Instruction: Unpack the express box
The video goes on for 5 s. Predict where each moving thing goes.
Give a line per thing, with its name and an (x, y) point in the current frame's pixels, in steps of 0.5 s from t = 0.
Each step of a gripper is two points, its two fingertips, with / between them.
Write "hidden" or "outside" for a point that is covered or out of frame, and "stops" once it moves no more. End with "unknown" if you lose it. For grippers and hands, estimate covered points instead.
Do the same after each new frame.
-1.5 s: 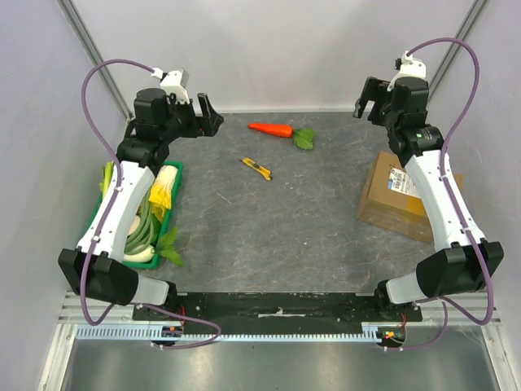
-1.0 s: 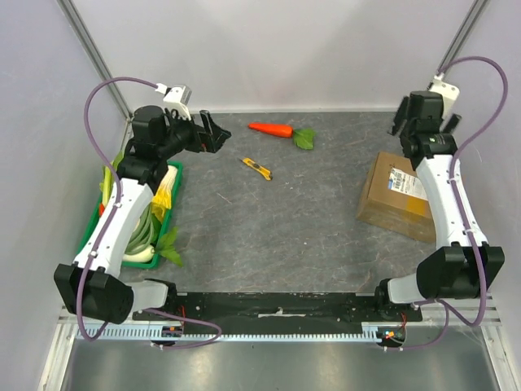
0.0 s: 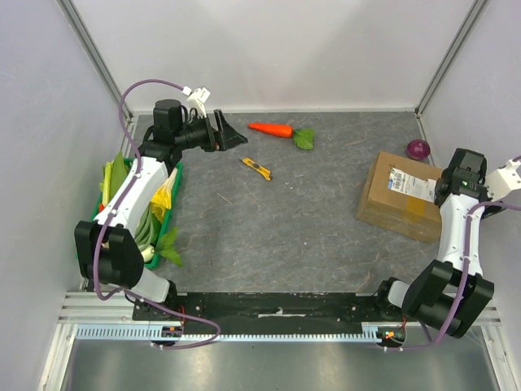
brown cardboard box: (406, 196) (381, 190) (357, 183) (342, 178) (337, 175) (332, 175) (322, 174) (319, 174) (320, 174) (313, 173) (304, 175)
yellow utility knife: (256, 169) (256, 169) (256, 169) (256, 169) (256, 169) hidden (250, 160) (250, 160) (250, 160) hidden (250, 159)
robot's left gripper: (232, 140)/(247, 140) (233, 142)/(247, 141) (238, 148)/(250, 144) (253, 154)/(265, 152) (274, 169)/(286, 168) (278, 187)/(287, 186) (277, 176)/(286, 174) (275, 169)/(289, 166) (284, 168)/(295, 164) (285, 175)/(289, 173) (270, 189)/(274, 187)
robot's right gripper: (465, 204)/(476, 222) (463, 213)/(466, 222) (403, 204)/(405, 209) (382, 188)/(391, 198) (380, 153)/(402, 168) (362, 148)/(375, 155) (347, 178)/(363, 187) (355, 156)/(380, 168) (337, 154)/(360, 161) (321, 160)/(341, 164) (302, 155)/(319, 156)

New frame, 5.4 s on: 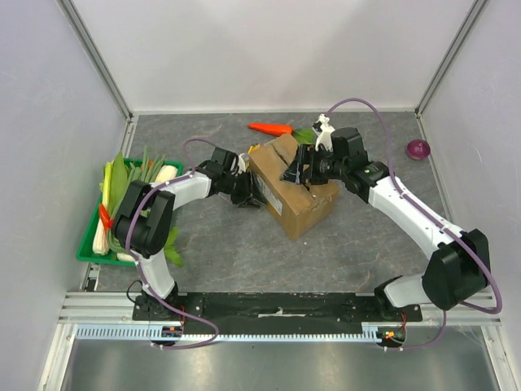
robot's left gripper: (261, 206)/(266, 204) (248, 192)/(258, 187) (258, 183)/(267, 180) (268, 176)/(274, 172) (263, 174)/(273, 168) (239, 151)/(256, 146) (236, 164)/(253, 161) (244, 160)/(257, 160) (248, 159)/(250, 160) (246, 156)/(249, 156) (252, 153)/(255, 154)
robot's right gripper: (281, 178)/(298, 177) (294, 140)/(317, 140) (299, 161)/(318, 165) (306, 176)/(320, 180) (319, 154)/(340, 159) (322, 146)/(344, 150) (324, 150)/(348, 154) (324, 153)/(348, 156) (325, 153)/(349, 157) (322, 151)/(345, 155) (293, 147)/(313, 148)

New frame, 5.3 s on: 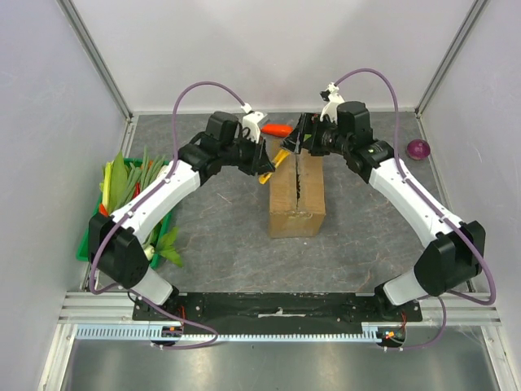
yellow utility knife: (274, 166) (279, 166) (278, 165) (276, 152) (275, 131) (275, 124) (276, 126) (276, 133) (281, 133) (293, 131) (313, 129)
robot's left gripper: (271, 167)/(273, 168) (278, 165)/(280, 167) (272, 160)/(283, 167) (238, 134)/(253, 136) (254, 138)/(254, 137) (264, 137)/(262, 137) (267, 134)/(267, 134) (268, 141)/(268, 141) (268, 142)/(268, 142) (268, 138)/(268, 146) (247, 151)/(260, 150)
robot's right gripper: (281, 144)/(300, 145) (281, 145)/(291, 147) (283, 146)/(283, 146) (283, 130)/(283, 130) (293, 103)/(293, 103) (292, 102)/(292, 102) (285, 108)/(296, 105) (278, 132)/(285, 123) (280, 136)/(282, 134) (280, 136)/(281, 135) (316, 128)/(319, 128)

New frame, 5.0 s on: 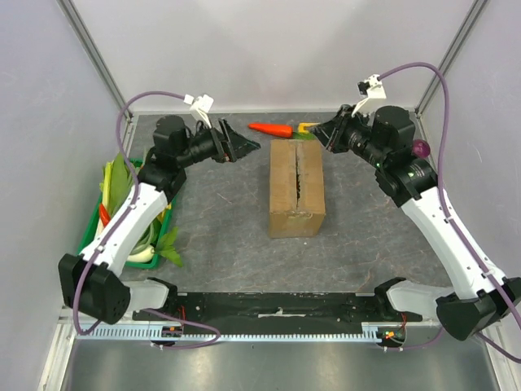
yellow utility knife: (312, 128) (321, 136) hidden hidden hidden hidden hidden hidden hidden hidden hidden
robot's left gripper: (247, 145)/(260, 145) (260, 182)/(274, 176) (273, 195)/(279, 184) (266, 167)/(279, 157) (264, 159)/(278, 152) (262, 159)/(277, 152) (266, 158)/(275, 152) (271, 157)/(276, 152) (270, 155)/(275, 151) (271, 154)/(275, 150) (265, 166)/(277, 156)
robot's right gripper: (311, 128)/(314, 128) (320, 135)/(323, 135) (308, 141)/(311, 141) (305, 138)/(308, 138) (302, 142)/(305, 142) (300, 143)/(303, 143) (297, 146)/(300, 146) (296, 147)/(299, 146) (295, 156)/(298, 156) (297, 165)/(300, 165) (299, 168)/(302, 167)

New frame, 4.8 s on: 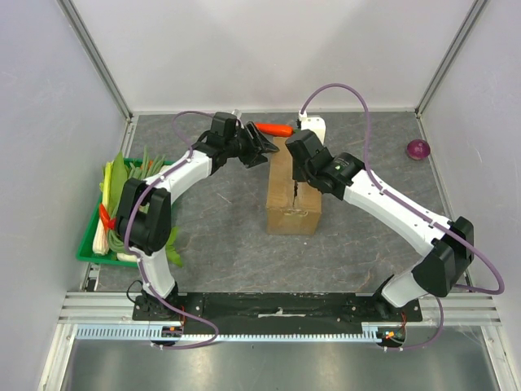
brown cardboard box: (294, 186) (294, 186) (299, 181) (301, 179) (302, 178) stops
robot's left gripper: (268, 159)/(278, 150) (266, 186)/(277, 177) (280, 190)/(286, 184) (281, 187)/(286, 183) (282, 185)/(286, 181) (282, 185)/(286, 181) (282, 185)/(286, 181) (283, 184)/(287, 180) (284, 183)/(288, 180) (280, 186)/(289, 177) (281, 190)/(293, 181)
robot's right gripper: (298, 168)/(301, 168) (298, 164)/(301, 164) (294, 158)/(297, 157) (299, 163)/(302, 162) (303, 164)/(306, 164) (303, 154)/(306, 153) (301, 161)/(304, 160) (307, 170)/(310, 169) (310, 175)/(313, 175) (315, 167)/(318, 166) (315, 174)/(318, 174)

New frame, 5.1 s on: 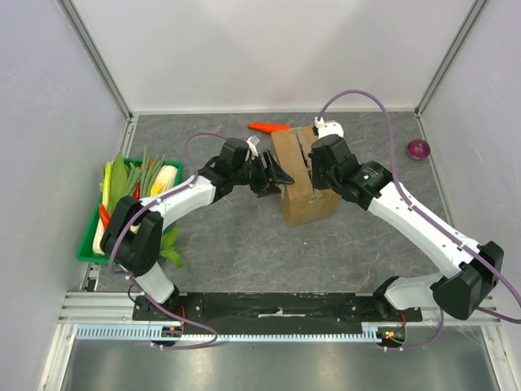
brown cardboard box: (304, 176) (304, 176) (304, 176) (308, 178) (312, 180) (314, 181) (315, 181) (314, 181) (313, 174) (310, 170) (310, 170)
yellow utility knife: hidden hidden hidden hidden hidden hidden hidden hidden hidden (323, 190) (303, 177)
robot's left gripper: (282, 190)/(293, 182) (286, 188)/(292, 184) (286, 188)/(291, 184) (287, 189)/(293, 185) (290, 190)/(295, 186) (291, 191)/(296, 187) (288, 191)/(300, 183) (288, 193)/(299, 189) (287, 177)/(296, 173) (264, 171)/(279, 167) (264, 174)/(277, 172)
robot's right gripper: (315, 176)/(318, 175) (314, 177)/(317, 176) (312, 170)/(315, 170) (316, 181)/(319, 181) (316, 187)/(319, 187) (322, 198)/(325, 198) (349, 182)/(352, 183) (353, 200)/(356, 200) (333, 202)/(336, 202) (327, 194)/(330, 193) (301, 180)/(303, 178)

